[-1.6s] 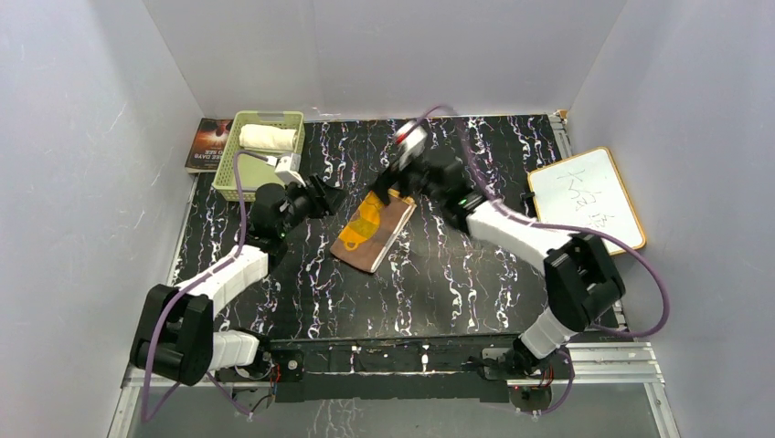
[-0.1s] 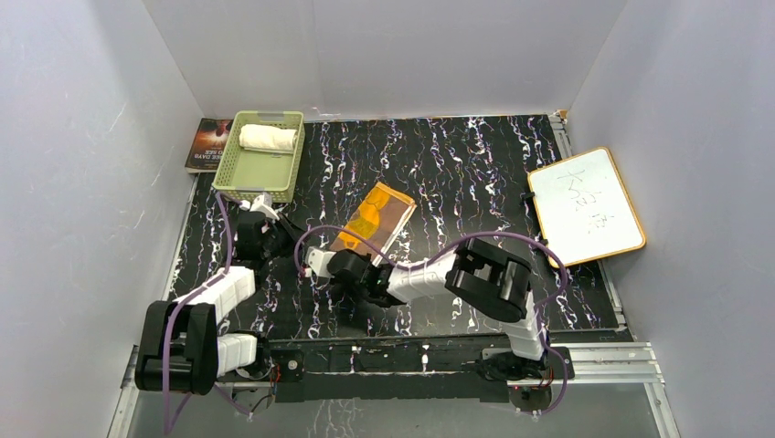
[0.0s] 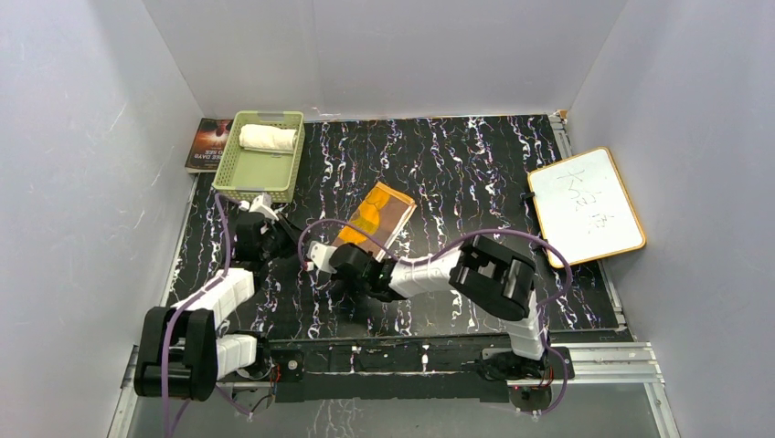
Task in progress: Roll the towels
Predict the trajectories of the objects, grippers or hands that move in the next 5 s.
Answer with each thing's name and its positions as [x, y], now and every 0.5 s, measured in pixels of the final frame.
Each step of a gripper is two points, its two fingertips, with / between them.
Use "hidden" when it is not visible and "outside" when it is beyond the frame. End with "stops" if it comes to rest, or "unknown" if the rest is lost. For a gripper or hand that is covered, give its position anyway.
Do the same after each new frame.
brown and orange towel: [373, 229] [371, 238] stops
robot's left gripper: [310, 235]/[312, 234] [315, 238]/[317, 237] [320, 242]/[322, 241] [336, 243]/[337, 243] [359, 257]/[360, 256] [361, 273]/[361, 272] [361, 259]/[361, 259] [361, 248]/[361, 248] [364, 250]/[364, 249] [367, 252]/[367, 251] [362, 261]/[363, 261]
robot's right gripper: [351, 259]/[352, 257] [356, 286]/[357, 284] [361, 278]/[362, 277] [367, 273]/[368, 273] stops

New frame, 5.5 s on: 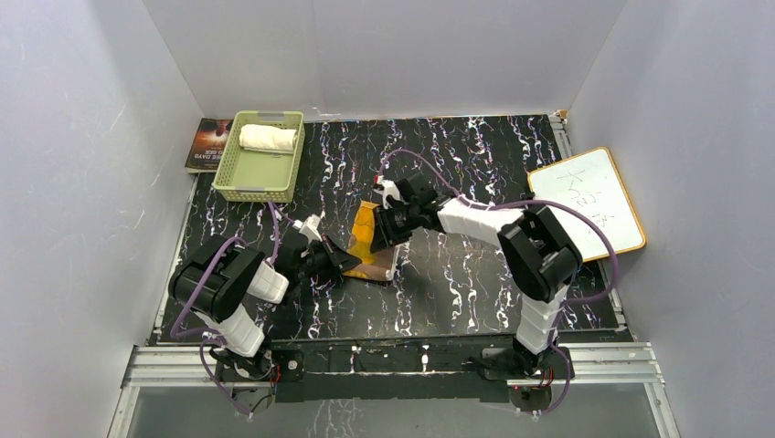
brown and orange towel: [374, 242] [374, 242] [374, 242] [374, 242] [374, 242] [374, 242] [374, 242] [373, 250] [374, 260] stops
robot's left gripper: [359, 259]/[360, 259] [360, 259]/[360, 259] [361, 259]/[361, 259] [361, 258]/[362, 258] [363, 257]/[363, 257] [363, 258]/[364, 257] [364, 258]/[364, 258] [353, 250]/[356, 249] [340, 238]/[348, 237] [344, 248]/[350, 247] [361, 261]/[362, 261]
robot's right gripper: [371, 251]/[375, 249] [365, 287]/[366, 286] [376, 287]/[377, 286] [337, 291]/[348, 266] [366, 294]/[370, 273] [372, 283]/[375, 266] [373, 275]/[375, 270] [369, 281]/[370, 278] [371, 295]/[373, 295] [375, 288]/[377, 289] [376, 286]/[377, 287]

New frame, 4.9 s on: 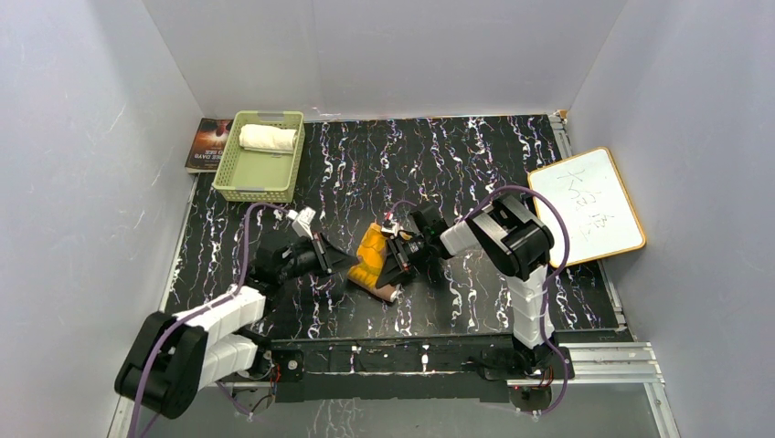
robot's left gripper: [358, 260]/[359, 260] [369, 271]/[369, 271] [371, 265]/[372, 265] [375, 264]/[375, 264] [377, 262]/[378, 262] [379, 261]/[379, 261] [379, 261]/[380, 261] [375, 260]/[377, 259] [353, 231]/[359, 231] [366, 253]/[369, 253] [374, 267]/[376, 266]
robot's right gripper: [376, 286]/[378, 287] [375, 285]/[377, 286] [374, 282]/[377, 285] [379, 265]/[390, 266] [363, 285]/[372, 267] [377, 291]/[382, 275] [380, 289]/[385, 276] [383, 280]/[385, 276] [378, 282]/[380, 280] [381, 287]/[383, 287] [382, 285]/[384, 286]

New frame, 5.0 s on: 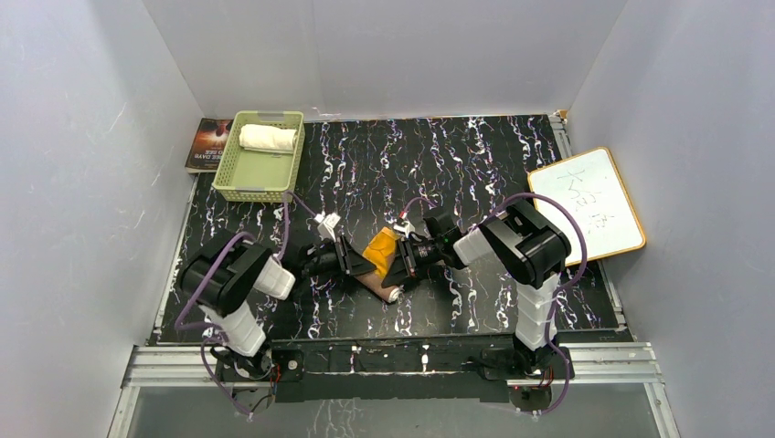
robot's left gripper: [375, 267]/[377, 266] [380, 261]/[382, 260] [380, 261]/[382, 260] [381, 260]/[383, 260] [379, 256]/[384, 255] [349, 228]/[360, 227] [371, 241]/[374, 241] [384, 250]/[384, 249] stops
robot's right gripper: [382, 285]/[384, 286] [379, 276]/[389, 268] [377, 299]/[385, 285] [385, 292]/[391, 280] [384, 284]/[387, 279] [381, 284]/[384, 282] [392, 278]/[393, 279] [395, 278]/[396, 279] [395, 273]/[399, 274] [378, 262]/[389, 253] [378, 278]/[389, 264]

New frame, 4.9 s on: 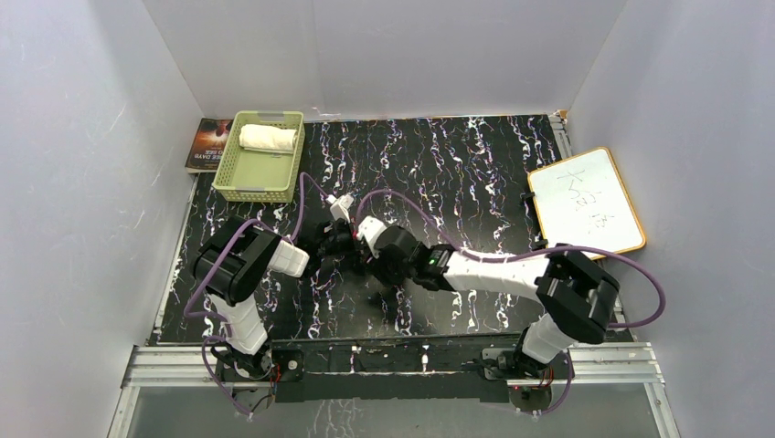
robot's left gripper: [383, 247]/[383, 247] [383, 247]/[383, 247] [362, 235]/[364, 235] [361, 238]/[365, 237] [371, 236]/[375, 235] [372, 243]/[376, 242] [374, 240]/[378, 239] [375, 240]/[378, 239] [376, 240]/[379, 239] [358, 229]/[366, 227] [348, 244]/[357, 239]
robot's right gripper: [378, 274]/[389, 260] [381, 277]/[390, 265] [385, 268]/[389, 262] [379, 270]/[382, 268] [372, 265]/[374, 265] [370, 259]/[375, 262] [372, 245]/[383, 237] [370, 272]/[379, 258] [379, 263]/[384, 256] [382, 259]/[385, 256] [386, 251]/[389, 249]

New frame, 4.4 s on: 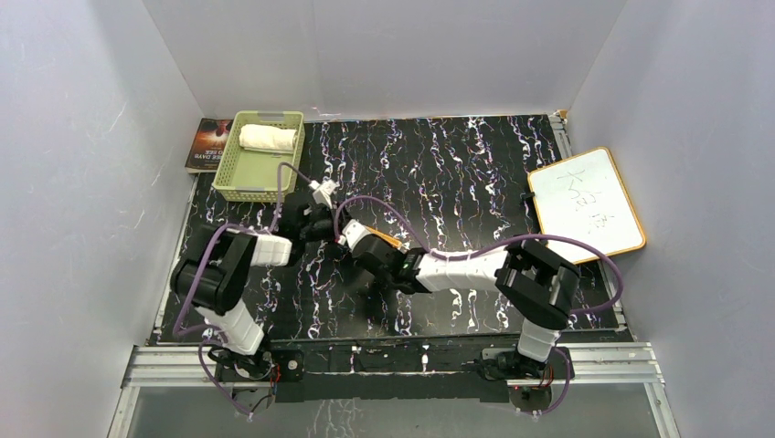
brown and orange towel: [377, 249] [378, 245] [379, 242] [381, 239] [385, 237] [389, 236] [385, 233] [349, 201] [266, 143] [257, 146] [263, 148]
robot's left gripper: [365, 235]/[371, 233] [346, 233]/[355, 229] [366, 249]/[377, 241] [369, 237]/[378, 228] [377, 233]/[388, 225] [386, 230]/[395, 224] [385, 230]/[391, 226] [352, 192]/[357, 188] [254, 143]/[256, 136] [250, 148]/[251, 138] [265, 155]/[267, 143]
robot's right gripper: [381, 260]/[384, 256] [387, 251]/[390, 249] [384, 251]/[387, 250] [384, 251]/[386, 250] [395, 248]/[397, 248] [396, 248]/[398, 248] [396, 241]/[402, 243] [414, 212]/[420, 213] [417, 223]/[423, 224] [419, 233]/[425, 234] [419, 234]/[426, 235]

